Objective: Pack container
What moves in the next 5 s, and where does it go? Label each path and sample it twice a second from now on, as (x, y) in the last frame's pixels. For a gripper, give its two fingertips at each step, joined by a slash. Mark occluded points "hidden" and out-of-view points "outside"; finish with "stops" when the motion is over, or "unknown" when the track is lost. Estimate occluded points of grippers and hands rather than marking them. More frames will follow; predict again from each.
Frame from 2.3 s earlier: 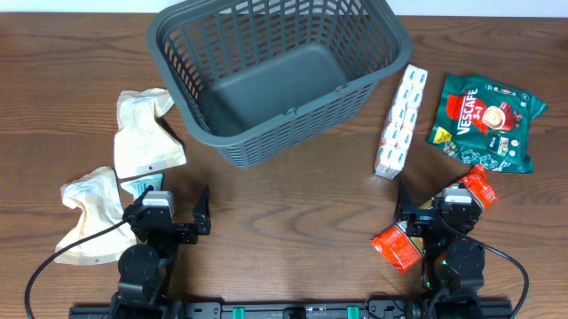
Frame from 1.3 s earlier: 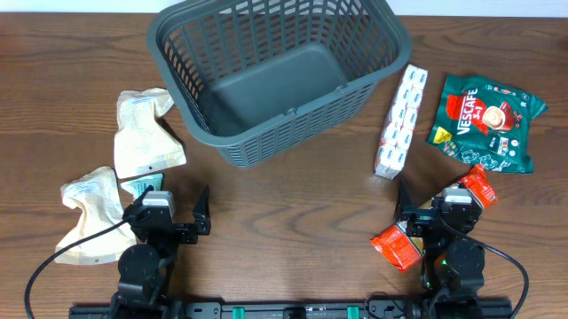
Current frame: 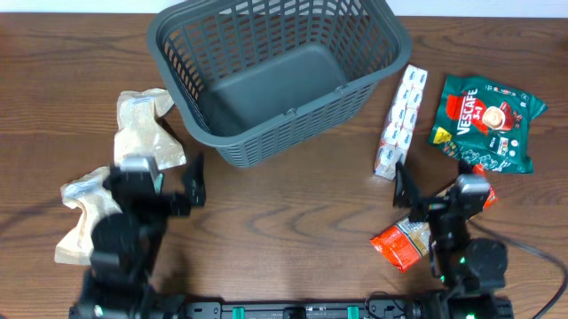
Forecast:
grey plastic basket: (278, 75) (278, 75) (278, 75) (278, 75) (278, 75) (278, 73) (280, 72) (282, 71) (287, 71) (293, 71) (298, 70)
robot's left gripper: (142, 152)/(194, 154) (145, 86)/(201, 88) (142, 100)/(194, 108) (208, 117)/(209, 117) (241, 155)/(242, 155) (264, 156)/(264, 157) (264, 154)/(265, 154) (261, 151)/(261, 151) (260, 139)/(261, 140) (256, 141)/(257, 141) (245, 134)/(245, 134)
robot's right gripper: (404, 162)/(455, 160) (395, 57)/(448, 49) (388, 55)/(417, 50) (402, 25)/(402, 25) (385, 31)/(385, 31) (379, 50)/(379, 50) (382, 64)/(382, 64) (385, 73)/(385, 73) (387, 84)/(387, 84) (387, 88)/(387, 88) (387, 91)/(387, 91)

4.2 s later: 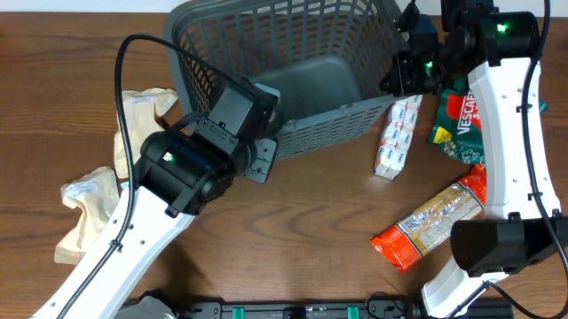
grey plastic basket: (289, 72) (295, 70) (300, 69) (302, 69) (304, 69) (304, 69) (304, 69) (304, 69) (304, 69) (299, 69) (284, 69)
robot's left gripper: (258, 141)/(258, 141) (253, 138)/(254, 139) (240, 131)/(241, 132) (241, 128)/(241, 128) (230, 124)/(245, 130) (204, 125)/(227, 132) (128, 140)/(167, 136) (70, 153)/(113, 134) (75, 151)/(117, 133) stops
robot's right gripper: (387, 84)/(387, 84) (387, 90)/(387, 90) (387, 92)/(387, 92) (388, 97)/(388, 97) (384, 74)/(393, 72) (385, 46)/(398, 44) (477, 36)/(498, 41) (449, 57)/(468, 62) (425, 61)/(442, 64) (414, 60)/(430, 61) (402, 60)/(417, 59)

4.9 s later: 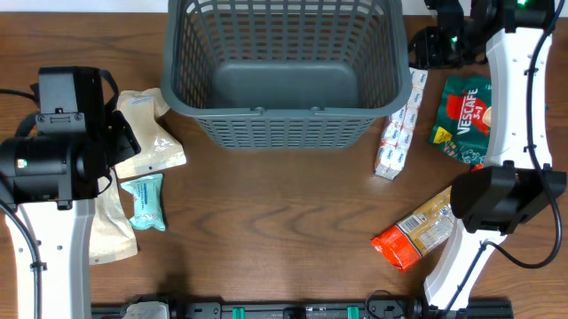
grey plastic basket: (286, 69) (274, 69) (265, 69) stops
white tissue multipack: (401, 121) (401, 121) (401, 121) (401, 121) (401, 121) (401, 121) (401, 121) (402, 121) (405, 120) (448, 35) (351, 19)
robot's left gripper: (76, 150)/(118, 133) (76, 150)/(118, 133) (75, 150)/(118, 133) (57, 154)/(100, 134) (22, 165)/(61, 139) (29, 161)/(67, 136) stops
robot's right gripper: (403, 60)/(418, 60) (389, 61)/(427, 59) (409, 49)/(450, 57) (478, 23)/(531, 44) (479, 46)/(527, 76) (415, 88)/(454, 108) (389, 103)/(426, 121) (388, 125)/(414, 138) (400, 129)/(404, 130) (449, 22)/(454, 24) (316, 2)/outside

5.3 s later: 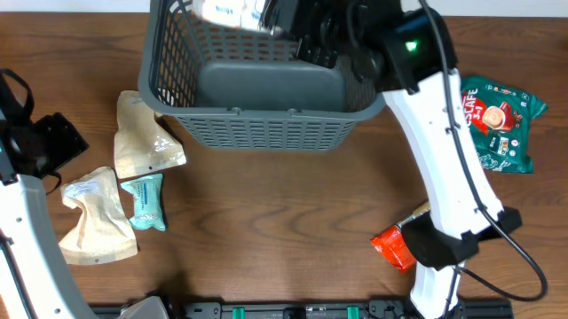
white tissue multipack: (271, 16) (273, 60) (279, 78) (279, 93) stops
green Nescafe bag: (485, 123) (485, 123) (485, 123) (485, 123) (485, 123) (485, 123) (485, 123) (483, 121) (477, 116) (475, 111) (472, 110)
robot's right gripper: (290, 27)/(291, 21) (280, 70)/(281, 66) (283, 94)/(289, 67) (275, 78)/(293, 36) (486, 12)/(556, 14) outside (535, 113)/outside (503, 122)/(533, 141) (492, 114)/(518, 128) (491, 109)/(517, 121) (496, 114)/(497, 115)

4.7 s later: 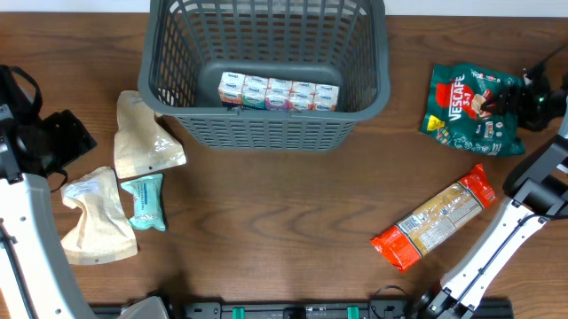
white tissue multipack: (279, 93) (279, 93) (279, 93) (279, 93) (279, 93) (279, 92) (278, 87) (277, 82) stops
green Nescafe bag: (474, 109) (471, 111) (488, 79) (472, 21) (367, 19) (266, 55) (272, 66) (277, 76) stops
robot's right gripper: (488, 109)/(509, 120) (494, 115)/(496, 116) (512, 75)/(515, 76) outside outside (283, 47)/(285, 43) (275, 85)/(294, 48) (330, 3)/outside (528, 65)/outside (506, 152)/(541, 203) (447, 189)/(470, 230)

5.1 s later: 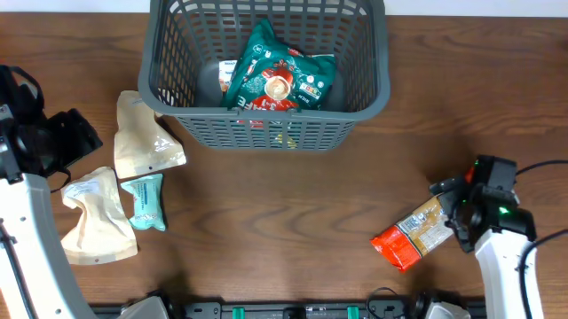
white tissue multipack: (277, 82) (277, 82) (277, 82) (277, 82) (277, 82) (277, 82) (277, 82) (277, 82) (275, 69) stops
orange-ended spaghetti packet: (434, 217) (434, 217) (437, 200) (443, 162) (470, 82) (421, 21) (320, 29) (285, 67) (276, 126) (275, 130) (275, 130)
robot's left gripper: (50, 155)/(88, 133) (52, 158)/(90, 136) (52, 158)/(90, 136) (52, 158)/(90, 136) (52, 158)/(90, 136) (52, 159)/(90, 137) (53, 160)/(91, 138) (53, 161)/(91, 138) (53, 160)/(91, 139) (53, 159)/(92, 139) (79, 142)/(121, 133)
robot's right gripper: (442, 191)/(465, 231) (432, 191)/(454, 228) (450, 197)/(450, 198) (437, 176)/(439, 177) (500, 32)/(503, 33) outside outside (276, 68)/(277, 66) (268, 82)/(288, 43) outside (485, 44)/(541, 61)

